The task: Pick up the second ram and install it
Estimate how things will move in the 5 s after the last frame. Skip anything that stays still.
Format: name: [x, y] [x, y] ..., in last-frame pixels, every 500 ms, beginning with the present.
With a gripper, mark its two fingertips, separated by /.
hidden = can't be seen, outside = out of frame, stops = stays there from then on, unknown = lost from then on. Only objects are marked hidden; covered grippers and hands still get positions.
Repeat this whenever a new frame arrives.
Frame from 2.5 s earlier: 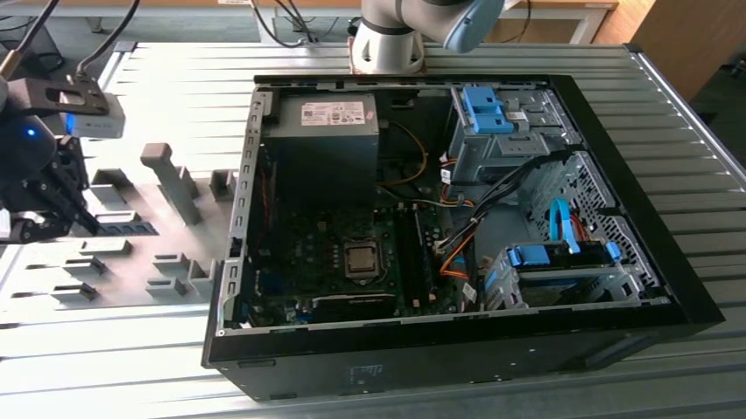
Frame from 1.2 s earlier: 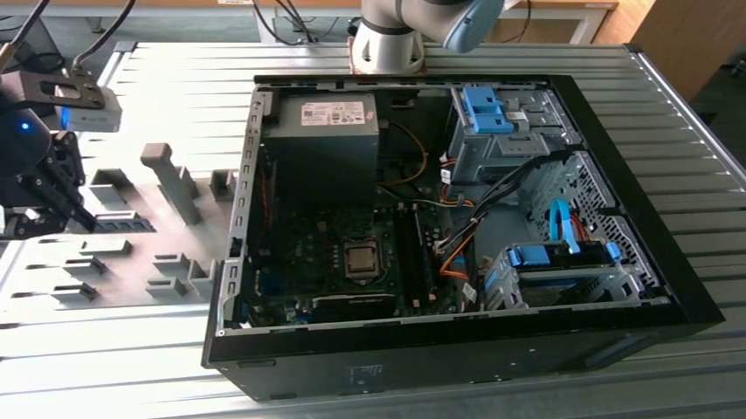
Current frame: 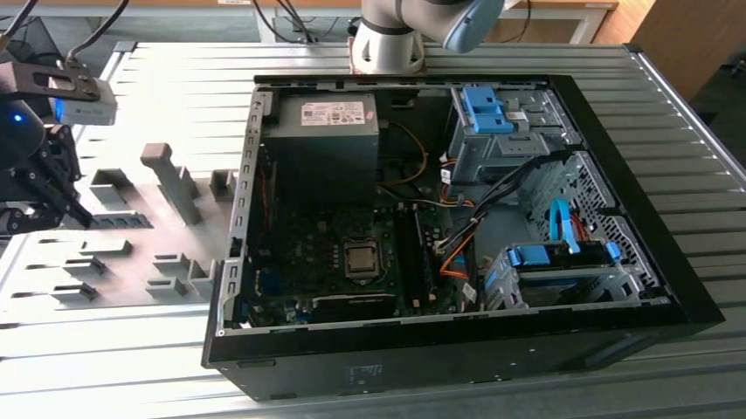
RAM stick: [86, 221] [84, 219] [83, 218] [82, 216] [80, 215] [78, 213] [76, 211] [73, 208] [71, 206] [69, 204] [67, 202]
gripper: [86, 229]/[85, 232] [85, 227]/[83, 230] [83, 225]/[82, 228] [81, 224]/[80, 227] [80, 222]/[78, 225] [77, 220]/[76, 223] [75, 218]/[74, 221] [73, 216]/[72, 219] [71, 214]/[70, 217] [69, 212]/[68, 215] [67, 210]/[65, 213]

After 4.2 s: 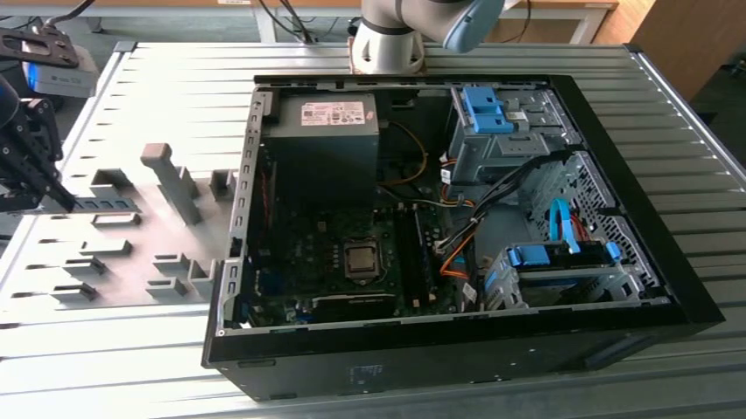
RAM stick: [70, 205] [68, 203] [66, 201] [63, 198] [60, 196] [58, 193] [55, 191] [52, 188] [49, 185] [46, 182] [43, 180]
gripper: [70, 213]/[69, 216] [68, 211]/[67, 214] [66, 209]/[65, 212] [64, 207]/[62, 210] [62, 205]/[60, 208] [59, 202]/[58, 205] [56, 199]/[55, 203] [54, 197]/[52, 200] [51, 194]/[49, 197] [48, 191]/[46, 194] [45, 188]/[43, 191]

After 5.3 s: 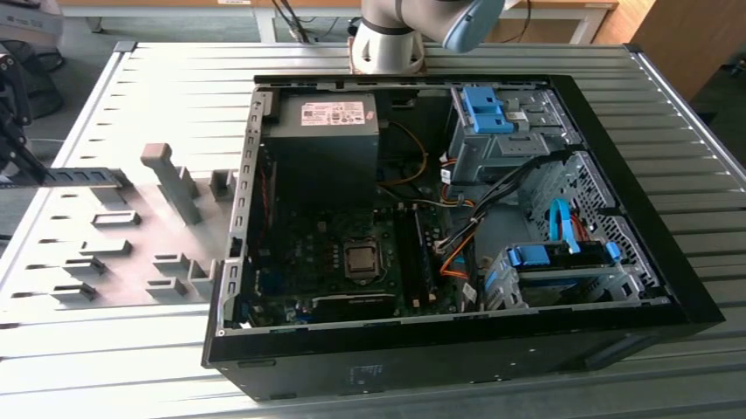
RAM stick: [41, 178] [40, 177] [39, 176] [38, 175] [36, 173] [34, 171] [30, 167] [26, 163] [21, 158] [16, 153] [11, 148]
gripper: [43, 187]/[42, 190] [42, 186]/[41, 189] [42, 186]/[40, 189] [42, 185]/[40, 189] [41, 184]/[39, 187] [37, 181]/[36, 184] [33, 177]/[31, 180] [29, 173]/[27, 176] [25, 168]/[23, 172] [20, 164]/[18, 168] [16, 160]/[14, 163]

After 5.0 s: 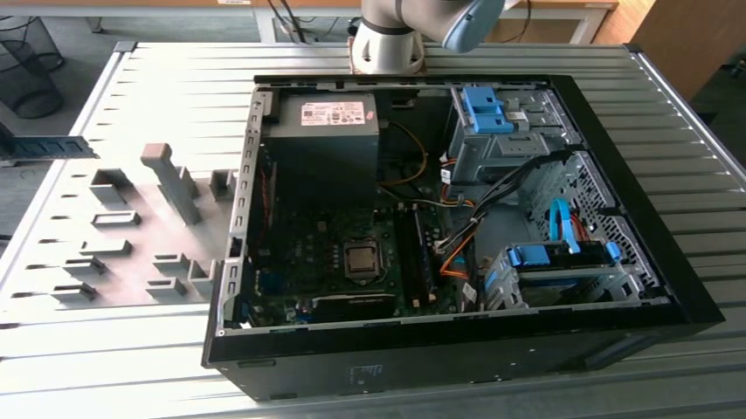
RAM stick: [11, 148] [9, 147] [8, 145] [7, 144] [10, 144] [12, 144] [15, 143] [18, 143] [21, 143] stops

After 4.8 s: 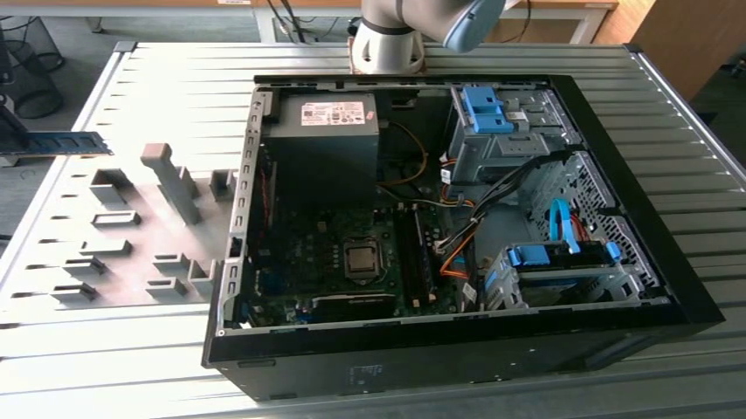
RAM stick: [24, 143] [26, 143] [28, 143] [29, 143] [30, 143] [32, 143] [33, 143] [36, 143] stops
gripper: [29, 155]/[27, 159] [31, 155]/[29, 159] [32, 155]/[30, 158] [34, 155]/[32, 158] [35, 155]/[33, 158] [37, 155]/[35, 158] [39, 155]/[37, 158] [41, 155]/[39, 158] [44, 155]/[42, 158] stops

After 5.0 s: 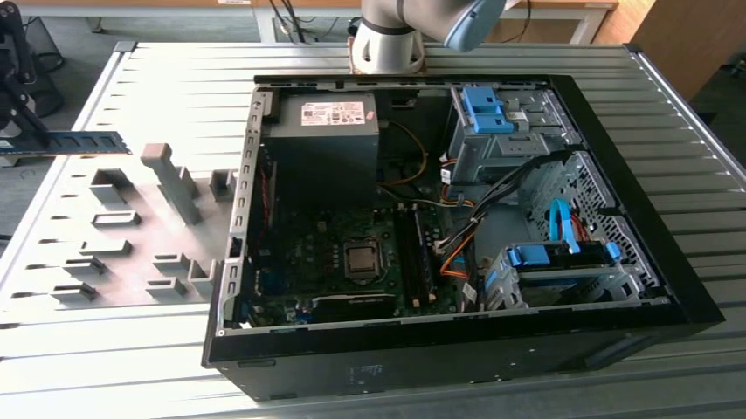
RAM stick: [42, 143] [45, 143] [47, 143] [49, 143] [51, 143] [53, 143] [56, 143] [59, 143] [61, 143] stops
gripper: [48, 155]/[47, 158] [50, 155]/[48, 158] [53, 155]/[51, 158] [55, 155]/[53, 158] [57, 155]/[56, 158] [59, 155]/[58, 158] [62, 155]/[60, 158] [64, 154]/[62, 158] [66, 154]/[64, 158] stops

